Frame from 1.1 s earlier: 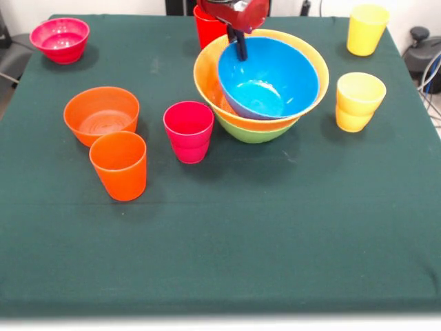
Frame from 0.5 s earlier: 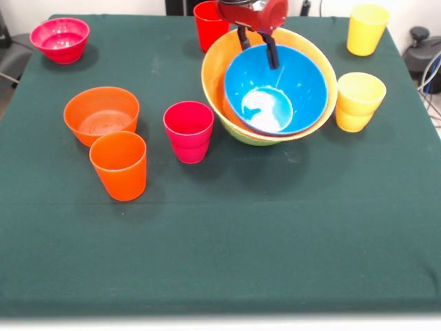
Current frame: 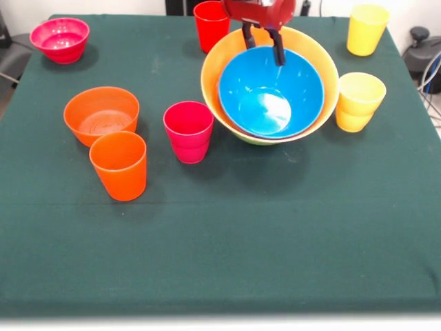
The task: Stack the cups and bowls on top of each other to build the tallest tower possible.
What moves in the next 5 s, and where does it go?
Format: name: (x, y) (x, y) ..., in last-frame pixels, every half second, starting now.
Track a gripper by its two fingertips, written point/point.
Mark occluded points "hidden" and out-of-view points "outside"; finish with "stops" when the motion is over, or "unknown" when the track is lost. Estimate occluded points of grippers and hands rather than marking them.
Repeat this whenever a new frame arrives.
blue bowl: (271, 92) (272, 87) (266, 78) stops
robot gripper: (253, 56)/(280, 66) (257, 42)/(286, 52) (256, 5)/(285, 14) outside outside (189, 0)/(214, 5) outside outside outside outside outside

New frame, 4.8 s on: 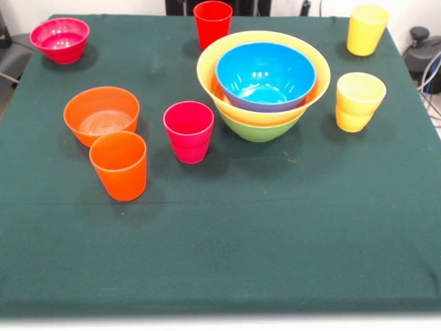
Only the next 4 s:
red cup: (213, 27) (212, 27) (208, 27) (204, 26) (207, 25) (218, 26) (215, 27) stops
robot gripper: outside (177, 12)/(202, 20) (171, 17)/(196, 25) (164, 21)/(187, 28) (163, 17)/(186, 25) (166, 11)/(190, 18) (158, 6)/(182, 13) (149, 15)/(174, 23) (143, 38)/(168, 46)

